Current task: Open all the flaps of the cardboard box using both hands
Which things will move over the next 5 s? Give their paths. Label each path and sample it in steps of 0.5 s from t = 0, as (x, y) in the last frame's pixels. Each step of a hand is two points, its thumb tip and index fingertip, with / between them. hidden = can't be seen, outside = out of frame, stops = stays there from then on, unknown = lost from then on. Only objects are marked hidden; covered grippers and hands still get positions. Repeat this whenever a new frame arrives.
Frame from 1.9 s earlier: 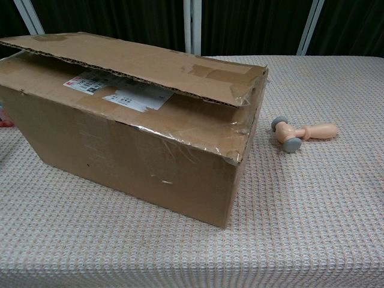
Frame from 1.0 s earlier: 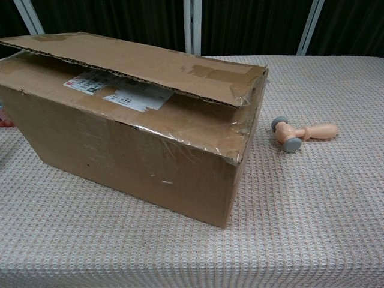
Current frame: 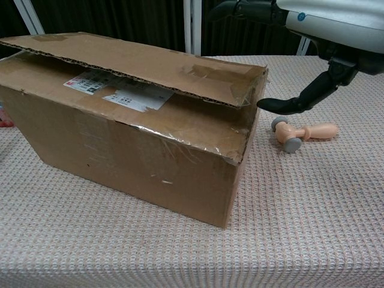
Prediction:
brown cardboard box: (134, 120) (135, 116) (138, 108) (137, 117) (137, 120) (137, 120) (137, 120) (136, 120) (135, 117) (134, 105) (134, 101)
left robot hand: outside outside outside outside (17, 13)/(42, 0) (85, 6)/(113, 0) (166, 2)/(174, 33) (170, 7)/(176, 55) (162, 2)/(169, 48) (138, 0)/(145, 12) outside
right robot hand: (257, 104)/(208, 19) (237, 74)/(192, 6) (263, 2)/(228, 0) outside outside outside outside outside outside outside outside

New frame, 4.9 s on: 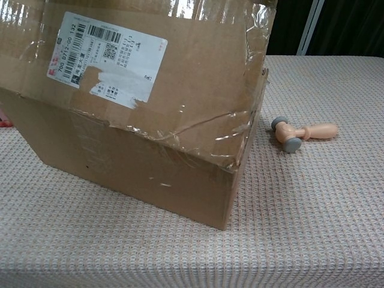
brown cardboard box: (134, 101) (132, 101) (130, 121) (130, 134) (130, 134) (130, 134) (128, 134) (122, 129) (118, 124) (116, 122) (119, 126)
left robot hand: outside outside outside outside outside (145, 84)/(155, 14) (129, 98)/(177, 20) (116, 70)/(155, 4) (88, 33)/(118, 0) outside outside

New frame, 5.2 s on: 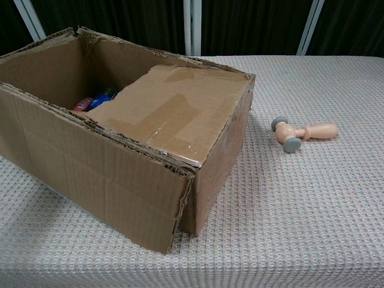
brown cardboard box: (120, 129) (120, 129) (120, 129) (120, 129) (120, 129) (126, 129) (138, 126) (139, 124) (142, 128) (160, 129) (150, 136)
right robot hand: outside outside (220, 9)/(189, 0) (130, 39)/(107, 65) (127, 65)/(114, 98) (128, 41)/(125, 77) (146, 5)/(139, 42) outside outside outside outside

